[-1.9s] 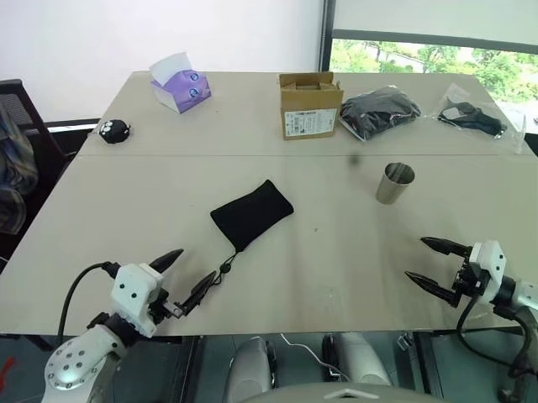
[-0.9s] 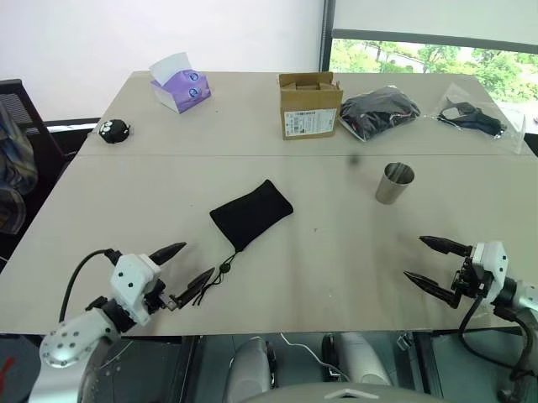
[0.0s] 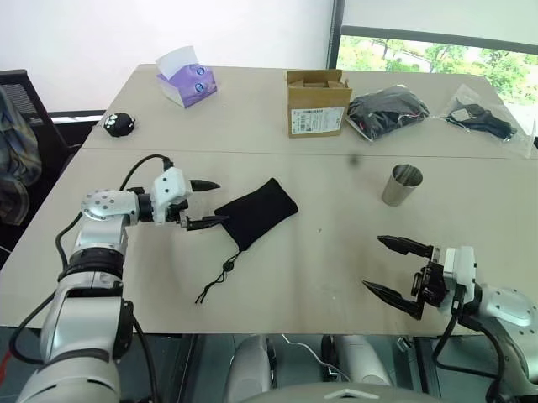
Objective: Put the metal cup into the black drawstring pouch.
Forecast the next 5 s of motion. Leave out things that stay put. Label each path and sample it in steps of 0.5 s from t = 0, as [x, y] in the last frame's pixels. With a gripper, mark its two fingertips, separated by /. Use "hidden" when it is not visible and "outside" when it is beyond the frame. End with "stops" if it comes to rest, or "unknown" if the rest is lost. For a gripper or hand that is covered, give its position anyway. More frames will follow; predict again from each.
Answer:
black drawstring pouch: [256, 213] [258, 212] [258, 212] [266, 195] [274, 177] [277, 162] [291, 173] [308, 183] [315, 183] [314, 181] [311, 165]
metal cup: [401, 185] [404, 186] [404, 186] [404, 186] [404, 186] [404, 186] [404, 186] [409, 188] [413, 196] [413, 187] [330, 198]
left gripper: [220, 186]/[230, 217] [212, 197]/[213, 231] [227, 190]/[230, 222] [237, 175]/[239, 195] [247, 160]/[248, 168] [258, 154]/[259, 158] [280, 182]/[281, 186] [292, 180]/[293, 183] [298, 176]/[298, 180] [297, 175]/[298, 178] [298, 160]/[299, 163]
right gripper: [377, 237]/[362, 280] [378, 238]/[363, 284] [377, 233]/[361, 279] [382, 216]/[362, 261] [387, 198]/[363, 242] [403, 170]/[376, 208] [410, 171]/[393, 196] [413, 179]/[402, 198] [414, 193]/[400, 215] [412, 182]/[401, 196] [326, 204]/[319, 216]

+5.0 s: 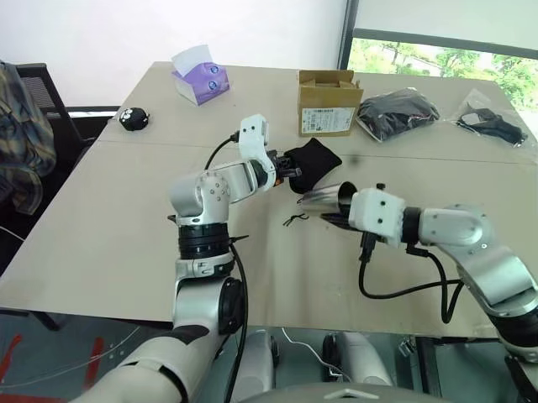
black drawstring pouch: [311, 165] [317, 160] [312, 160] [306, 160] [306, 153] [305, 153] [306, 155] [307, 154] [309, 152] [305, 151] [304, 151]
metal cup: [330, 198] [325, 182] [330, 173] [328, 170] [324, 169] [324, 168] [327, 168] [328, 166] [326, 159] [317, 157] [315, 156]
left gripper: [298, 160]/[299, 163] [307, 161]/[308, 164] [316, 161]/[317, 164] [320, 160]/[321, 164] [318, 154]/[319, 157] [316, 150]/[317, 153] [317, 150]/[318, 154] [319, 149]/[320, 153] [323, 148]/[324, 151] stops
right gripper: [326, 204]/[319, 216] [317, 186]/[306, 198] [321, 175]/[313, 185] [321, 170]/[314, 181] [326, 152]/[310, 183] [344, 149]/[322, 182] [343, 172]/[318, 204] [336, 170]/[325, 181] [331, 168]/[324, 174] [317, 171]/[314, 176] [319, 161]/[309, 174]

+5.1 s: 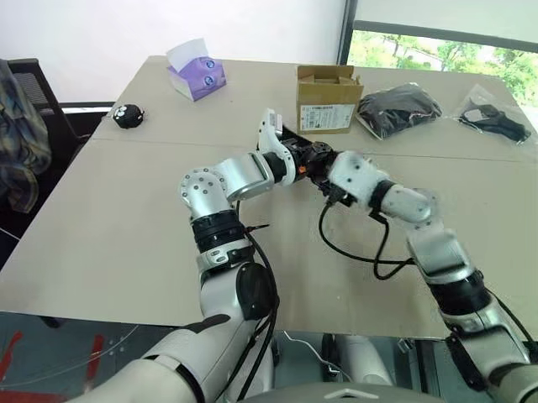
black drawstring pouch: [304, 151] [312, 155] [319, 154] [319, 153] [326, 144] [346, 117] [322, 136] [320, 139] [347, 144] [364, 166] [396, 204]
metal cup: [314, 155] [320, 156] [328, 155] [327, 153] [326, 150] hidden hidden hidden hidden hidden hidden
left gripper: [326, 149]/[327, 153] [329, 146]/[330, 149] [330, 139]/[331, 142] [327, 137]/[328, 140] [324, 129]/[325, 133] [322, 97]/[328, 100] [328, 55]/[353, 56] [336, 20]/[350, 20] [343, 62]/[350, 69] [325, 156]/[334, 171] [271, 210]/[284, 224]
right gripper: [320, 158]/[308, 173] [336, 156]/[323, 171] [345, 166]/[340, 170] [355, 162]/[352, 164] [377, 156]/[373, 159] outside [357, 0]/[354, 0] [352, 0]/[348, 1] [347, 0]/[343, 2] outside [406, 201]/[384, 222]

